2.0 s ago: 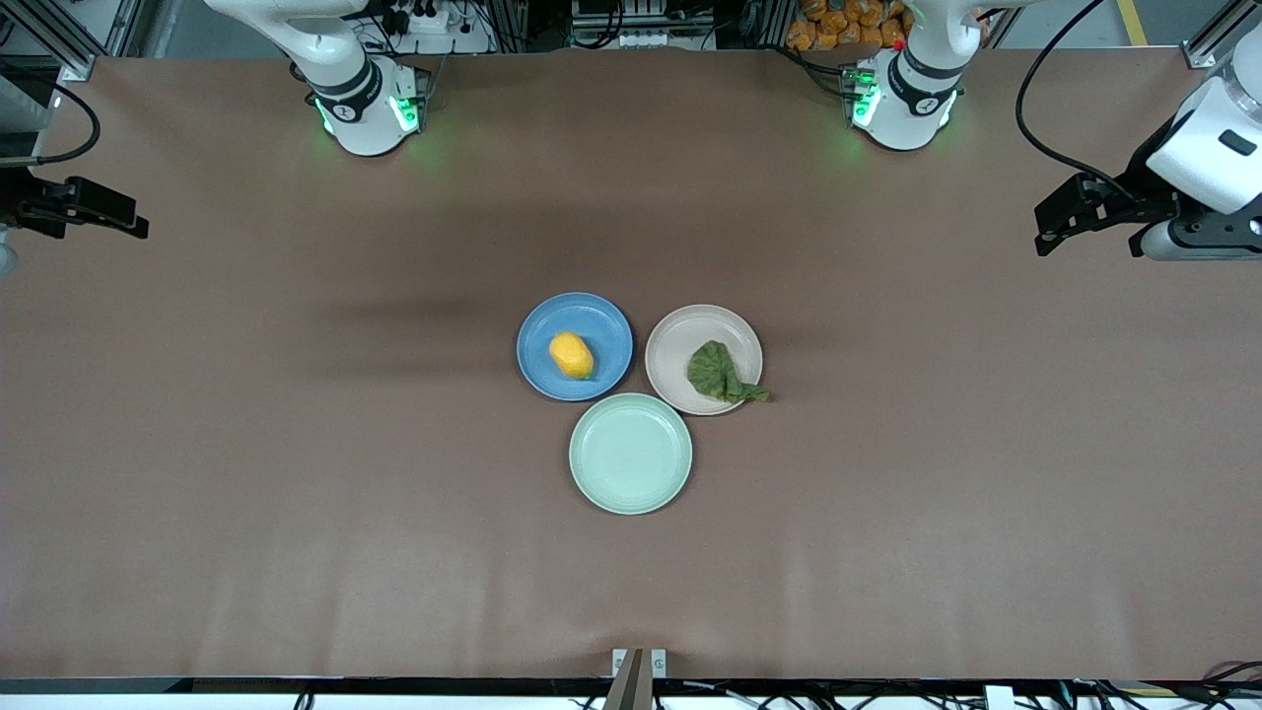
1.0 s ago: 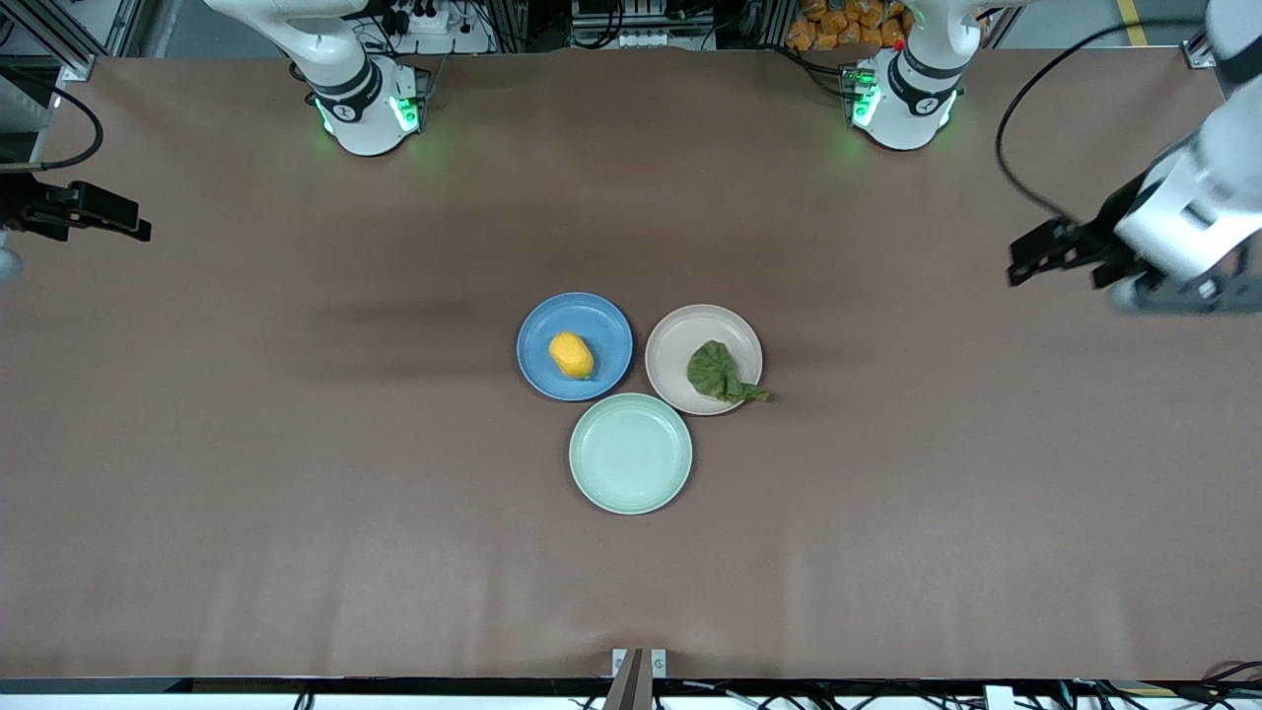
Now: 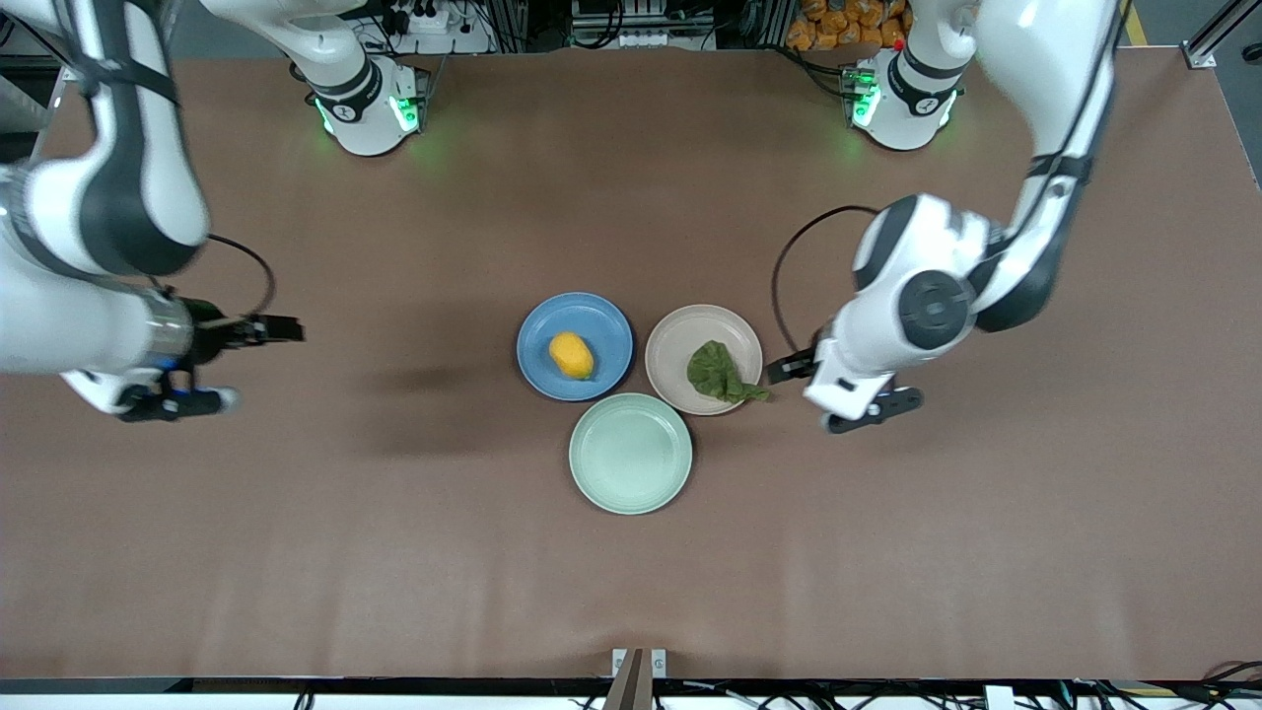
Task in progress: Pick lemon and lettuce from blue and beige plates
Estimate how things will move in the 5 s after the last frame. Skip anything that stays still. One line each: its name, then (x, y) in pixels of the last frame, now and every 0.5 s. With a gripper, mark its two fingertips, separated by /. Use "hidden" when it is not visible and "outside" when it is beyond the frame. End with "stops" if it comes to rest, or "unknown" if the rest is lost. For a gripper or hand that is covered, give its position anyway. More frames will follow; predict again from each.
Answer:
yellow lemon: (572, 355) (572, 355) (572, 356) (574, 358) (576, 357) (576, 357) (577, 357) (567, 358) (513, 368) (403, 380) (327, 378)
green lettuce leaf: (722, 375) (722, 375) (722, 375) (722, 375) (726, 380) (739, 397) (842, 411) (894, 418) stops
robot's left gripper: (782, 373)/(837, 356) (727, 382)/(776, 361) (709, 387)/(754, 365) (715, 386)/(741, 372) (722, 388)/(726, 386) (739, 404)/(740, 403) (874, 426)/(875, 425) (925, 429)/(927, 429) (926, 443)/(964, 431) (995, 411)/(1064, 402) (1037, 336)/(1116, 326)
robot's right gripper: (237, 339)/(297, 332) (329, 376)/(388, 364) (457, 388)/(512, 374) (526, 370)/(578, 352) (548, 363)/(596, 343) (550, 366)/(597, 347) (563, 365)/(592, 352) (555, 364)/(585, 352) (498, 368)/(531, 358) (377, 379)/(412, 368) (276, 372)/(310, 361)

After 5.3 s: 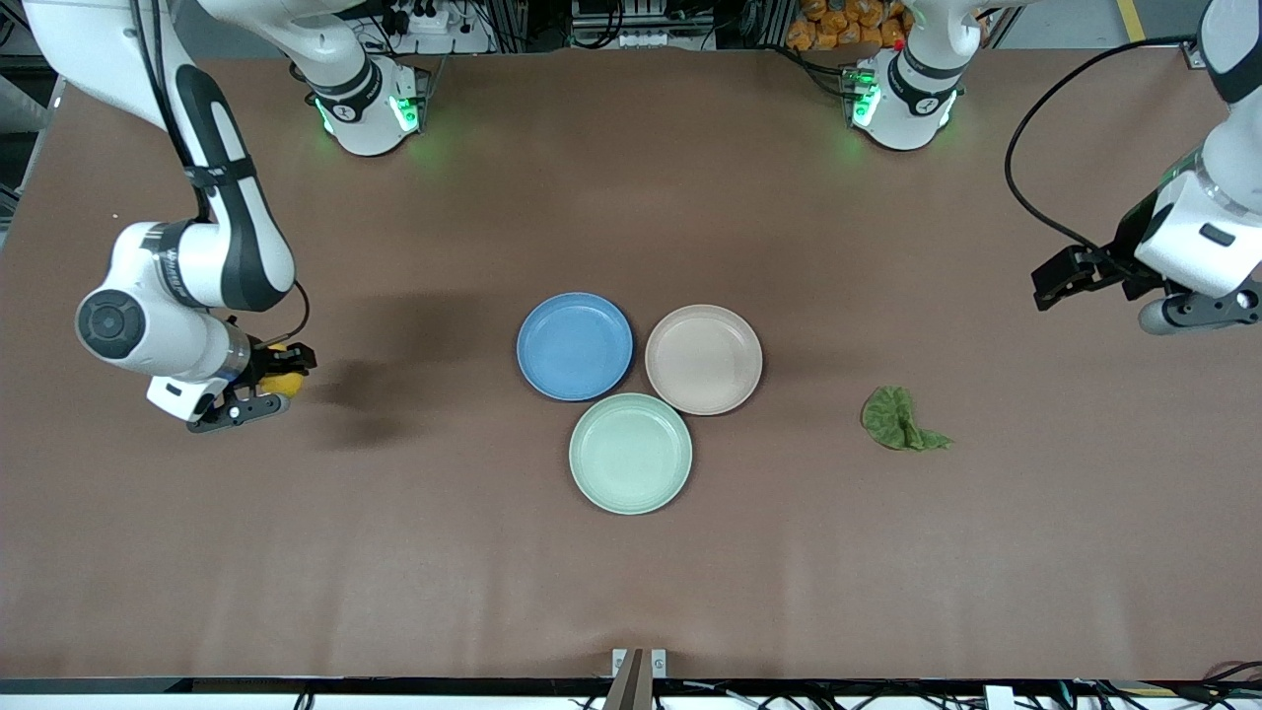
yellow lemon: (282, 377) (304, 385) stops
robot's left gripper: (1041, 305)/(1122, 294) (1041, 294)/(1121, 285) (1038, 291)/(1118, 284) (1039, 289)/(1118, 282) (1041, 286)/(1120, 279) (1039, 283)/(1119, 276) stops
robot's right gripper: (271, 379)/(305, 370) (293, 387)/(324, 379) (302, 393)/(334, 386) (287, 401)/(338, 386) (245, 414)/(303, 397) (174, 375)/(239, 360) (160, 298)/(228, 301) (126, 270)/(197, 273) (108, 240)/(181, 244) (97, 241)/(172, 247) (91, 247)/(167, 254)

